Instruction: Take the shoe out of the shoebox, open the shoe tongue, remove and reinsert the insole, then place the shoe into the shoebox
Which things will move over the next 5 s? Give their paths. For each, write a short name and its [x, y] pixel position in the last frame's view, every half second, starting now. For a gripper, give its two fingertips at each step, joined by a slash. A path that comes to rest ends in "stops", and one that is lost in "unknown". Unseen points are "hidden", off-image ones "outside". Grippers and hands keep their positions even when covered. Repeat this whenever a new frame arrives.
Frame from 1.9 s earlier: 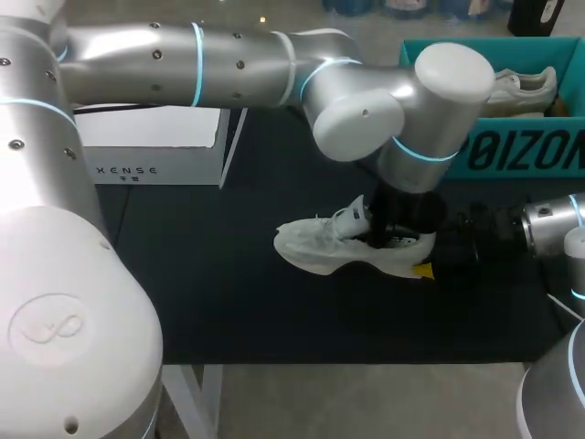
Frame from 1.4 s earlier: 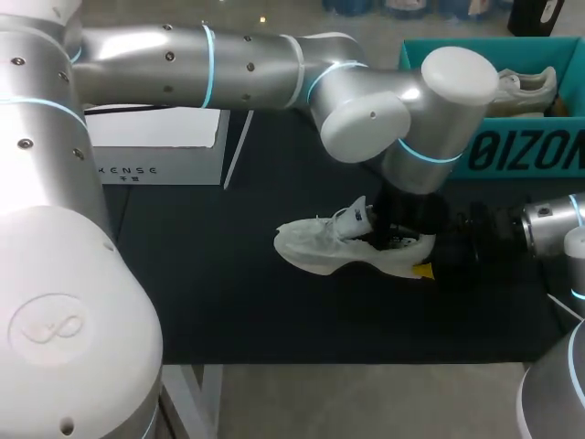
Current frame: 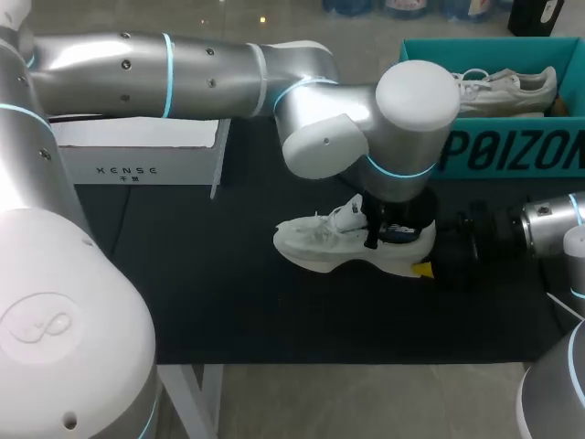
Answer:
blue and black insole: [356, 240] [362, 234] [382, 232] [392, 230] [397, 230] [401, 230] [411, 223] [426, 195] [428, 131] [403, 94] [378, 57]
left gripper: [374, 242]/[378, 235] [370, 237]/[374, 230] [388, 236]/[392, 229] [399, 236]/[401, 228] [404, 235]/[406, 228] [409, 235]/[411, 228] [420, 226]/[422, 219] [435, 194]/[436, 187] [440, 123]/[437, 118] [408, 77]/[404, 73] [375, 31]/[371, 27]

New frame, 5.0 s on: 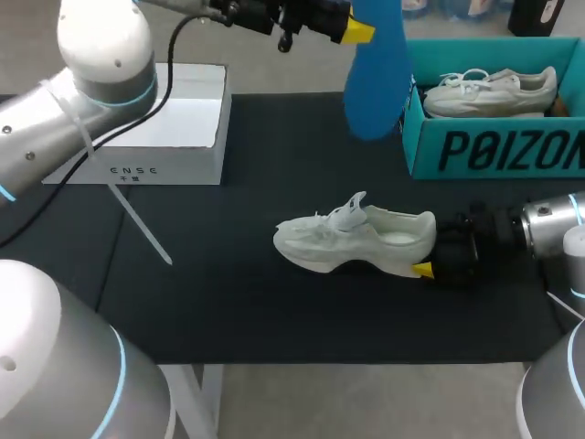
blue and black insole: [378, 57] [338, 33] [338, 28] stops
right gripper: [412, 266]/[414, 236] [412, 266]/[414, 236] [412, 266]/[414, 236] [413, 267]/[415, 235] [413, 268]/[416, 234] [439, 257]/[436, 220] [456, 240]/[453, 202] [460, 229]/[456, 191] [461, 220]/[456, 181] stops

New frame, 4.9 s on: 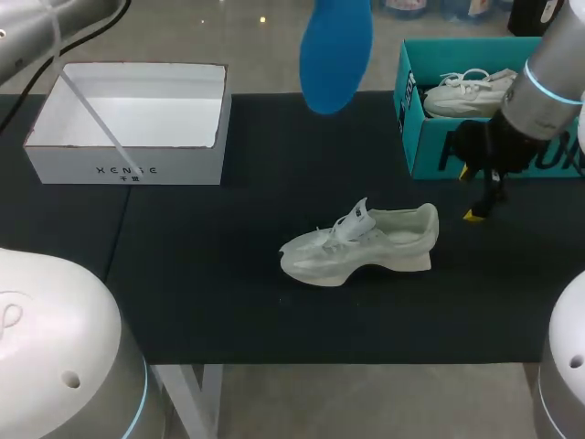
white sneaker: [360, 245] [360, 245] [360, 245] [360, 245] [360, 245] [360, 245] [360, 245] [360, 245] [360, 245] [365, 241] [382, 227]
blue and black insole: [337, 27] [342, 32] [350, 47] [356, 60] stops
right gripper: [463, 218]/[459, 179] [463, 218]/[459, 179] [463, 218]/[459, 179] [461, 217]/[456, 179] [449, 215]/[442, 176] [436, 212]/[429, 173] [417, 213]/[407, 175] [406, 222]/[395, 184] [403, 227]/[392, 199] [403, 217]/[398, 204] [421, 198]/[418, 187]

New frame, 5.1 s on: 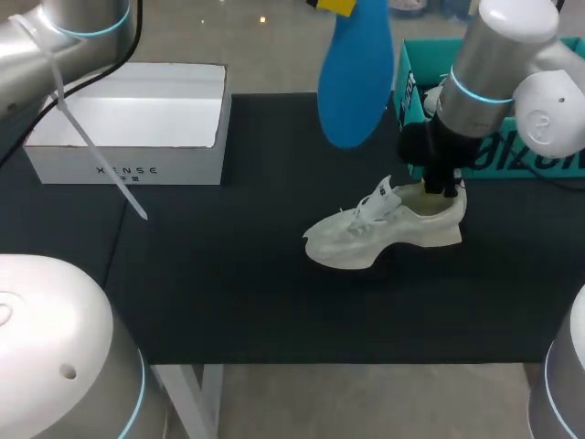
white sneaker: [387, 223] [396, 223] [406, 222] [410, 214] [422, 210] [431, 219] [418, 224] [408, 229] [399, 235] stops
right gripper: [426, 194]/[422, 183] [438, 204]/[438, 194] [451, 214]/[453, 205] [454, 215]/[460, 208] [462, 219]/[470, 213] [468, 230]/[477, 228] [451, 241]/[463, 240] [433, 251]/[454, 253] [415, 261]/[444, 267] [428, 236]/[465, 244] [441, 212]/[487, 221]

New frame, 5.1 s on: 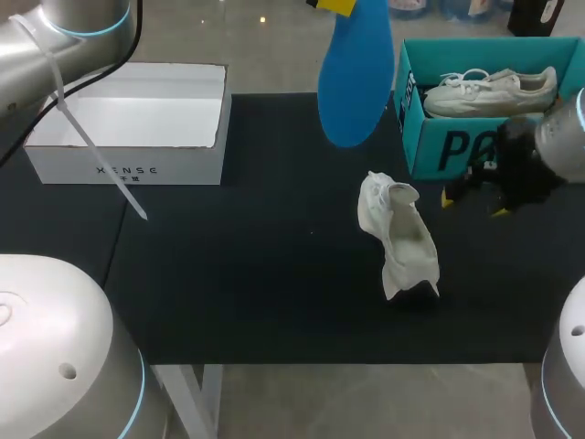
blue and black insole: [356, 60] [356, 60] [356, 60] [356, 60] [356, 60] [356, 60] [356, 60] [352, 69] [347, 80] [338, 93] [329, 107]
left gripper: [354, 7]/[352, 3] [354, 7]/[352, 3] [354, 7]/[352, 3] [354, 7]/[352, 3] [354, 7]/[352, 3] [354, 7]/[352, 3] [354, 7]/[352, 3] [348, 30]/[346, 25] [340, 57]/[339, 51] [330, 81]/[330, 76] [321, 105]/[321, 100]
right gripper: [443, 207]/[491, 216] [456, 163]/[486, 191] [449, 140]/[460, 186] [440, 118]/[436, 170] [420, 106]/[416, 163] stops

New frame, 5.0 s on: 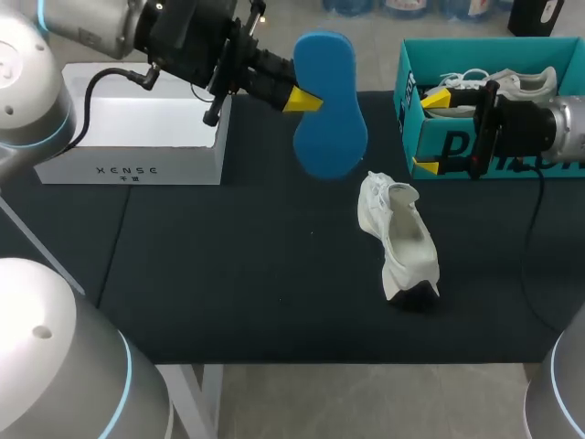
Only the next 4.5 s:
blue and black insole: [329, 107] [365, 125] [392, 144] [383, 166] [386, 172] [408, 167] [420, 164] [421, 158] [421, 162] [420, 167]
left gripper: [321, 105]/[321, 100] [358, 124]/[361, 117] [386, 145]/[390, 137] [375, 170]/[379, 164] [379, 180]/[382, 173] [404, 172]/[407, 167] [419, 170]/[422, 164] [419, 171]/[422, 166] [411, 189]/[426, 171] [363, 231]/[406, 188]
right gripper: [421, 105]/[413, 162] [421, 105]/[413, 162] [421, 105]/[413, 162] [421, 105]/[413, 162] [421, 105]/[413, 162] [421, 105]/[413, 162] [420, 111]/[414, 155] [417, 129]/[416, 136] stops

